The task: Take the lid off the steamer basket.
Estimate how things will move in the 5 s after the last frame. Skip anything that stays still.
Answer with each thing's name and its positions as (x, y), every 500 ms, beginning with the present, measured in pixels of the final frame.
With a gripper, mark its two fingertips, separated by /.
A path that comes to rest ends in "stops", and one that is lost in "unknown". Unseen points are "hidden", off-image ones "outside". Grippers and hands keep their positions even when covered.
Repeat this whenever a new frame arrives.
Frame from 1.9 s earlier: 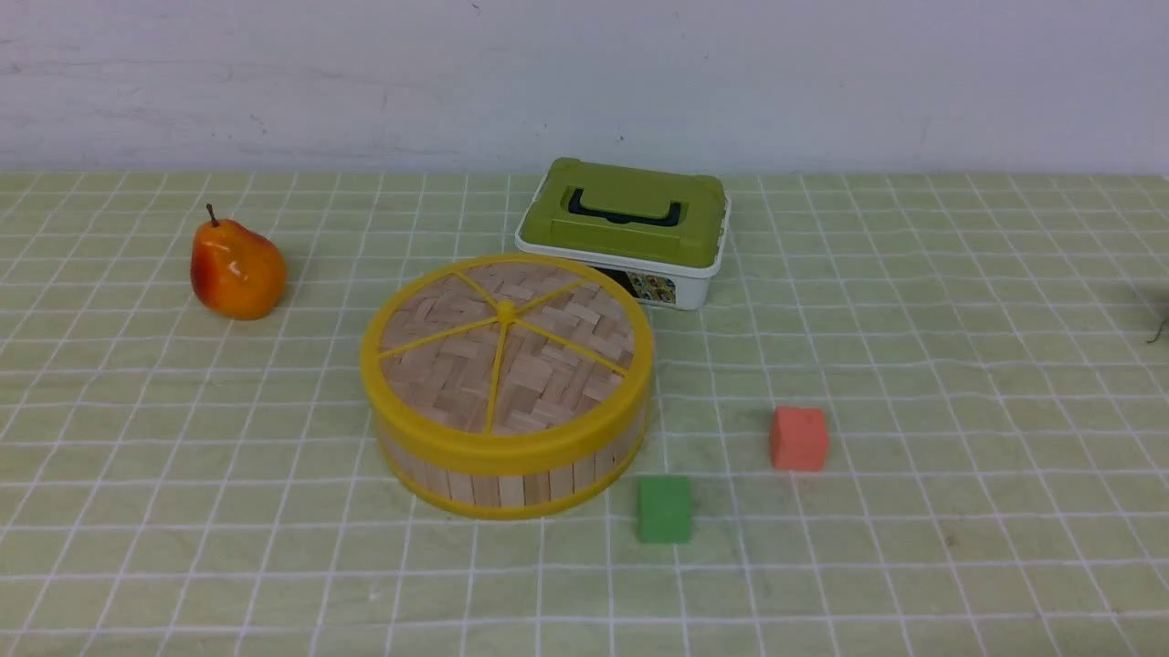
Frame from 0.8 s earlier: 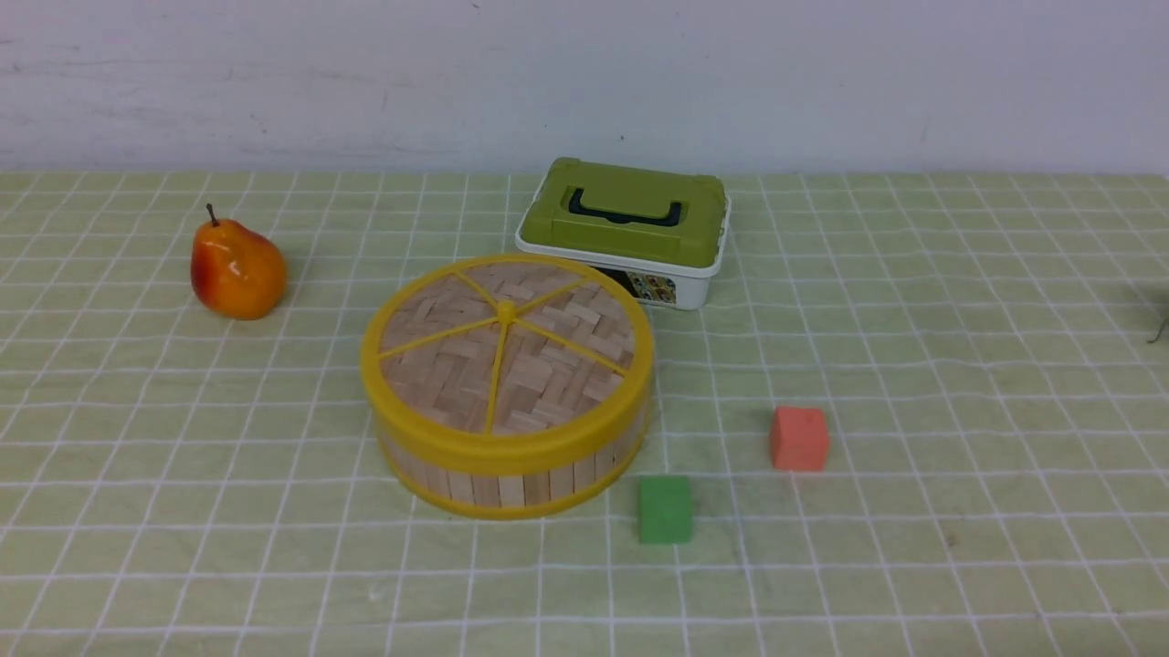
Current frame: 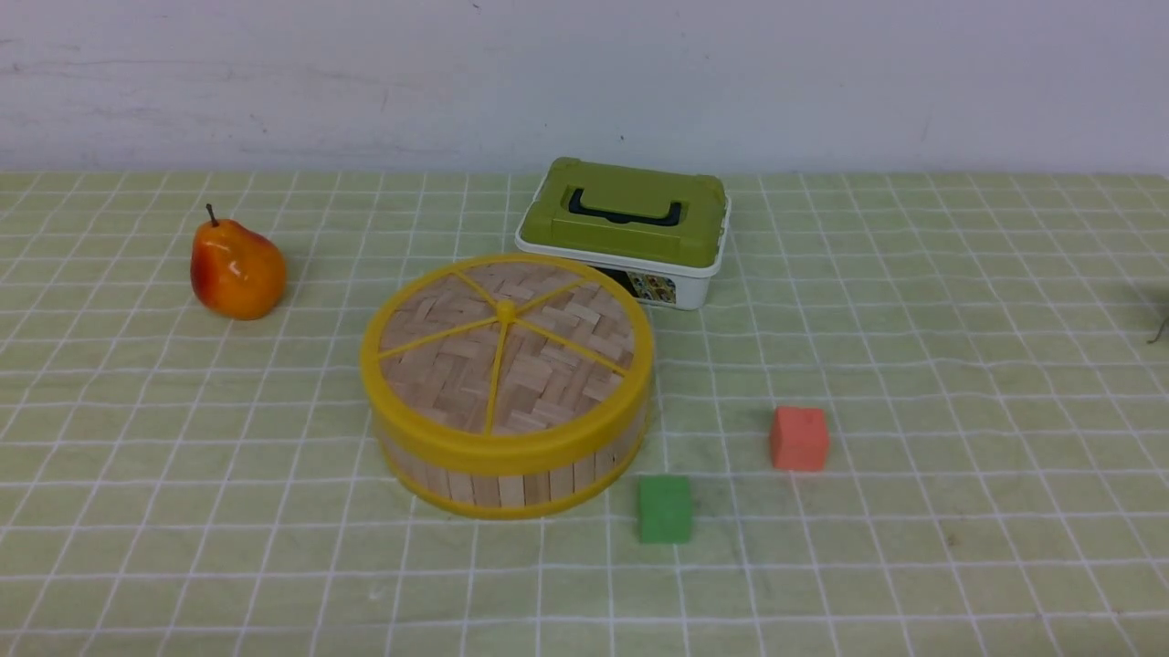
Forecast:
yellow-rimmed woven steamer lid: (508, 358) (508, 358) (508, 358) (508, 358) (508, 358) (508, 358) (508, 358) (508, 358) (486, 298) (449, 199) (201, 283)
robot's left gripper: outside outside (166, 178)/(166, 178) (378, 207)/(378, 207) (464, 279)/(464, 279) (494, 243)/(510, 245) (482, 284)/(533, 289) (493, 309)/(520, 313) (496, 304)/(513, 306) (441, 138)/(460, 140) (194, 216)/(215, 216)

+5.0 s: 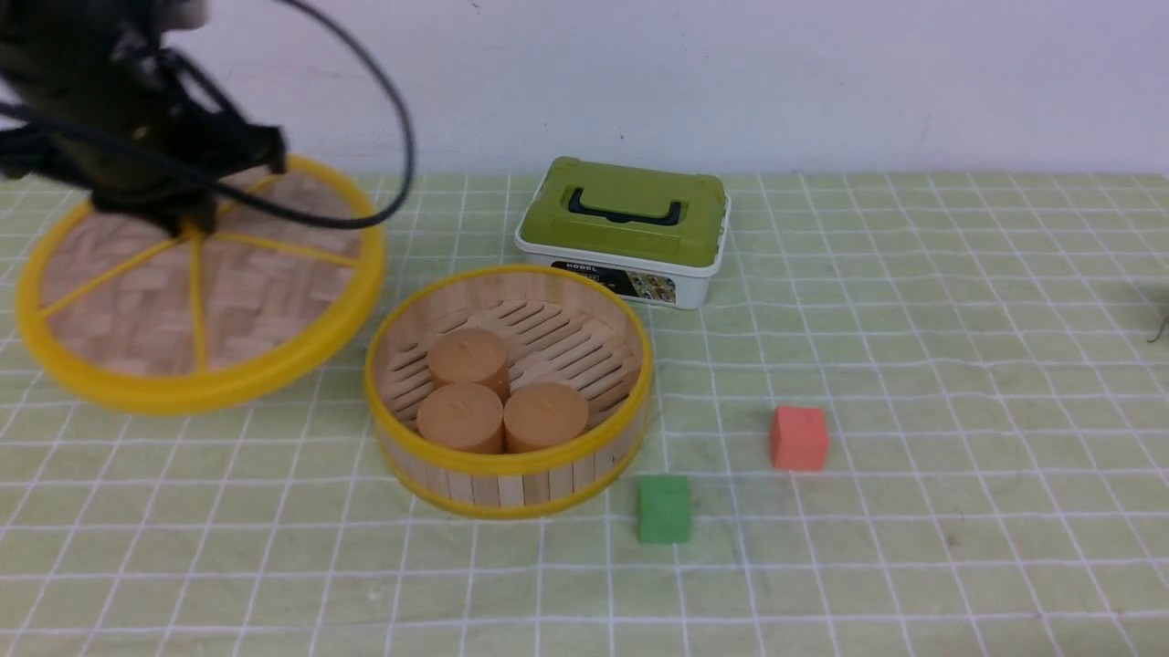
yellow-rimmed woven steamer lid: (201, 283) (193, 385) (206, 433) (223, 418) stops
robot's left gripper: (194, 216)/(215, 216) (152, 328)/(171, 326) (194, 388)/(211, 385) (218, 367)/(238, 361) (109, 154)/(153, 141) outside outside outside outside outside outside

